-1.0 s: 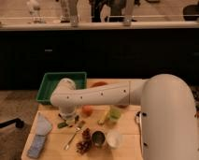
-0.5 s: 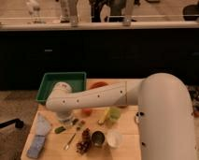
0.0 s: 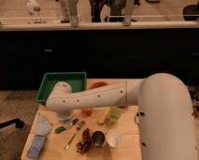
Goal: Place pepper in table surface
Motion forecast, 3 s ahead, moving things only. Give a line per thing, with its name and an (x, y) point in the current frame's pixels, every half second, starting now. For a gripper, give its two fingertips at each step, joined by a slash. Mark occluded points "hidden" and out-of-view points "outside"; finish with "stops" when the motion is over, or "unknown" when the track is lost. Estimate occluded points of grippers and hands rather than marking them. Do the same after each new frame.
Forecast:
green pepper: (60, 130) (55, 134) (54, 138) (53, 142) (52, 146) stops
robot's right gripper: (69, 126)/(69, 127) (63, 129)/(63, 130) (59, 132)/(60, 133) (58, 136)/(59, 137) (57, 139)/(58, 140) (54, 137)/(61, 143) (51, 133)/(64, 146)

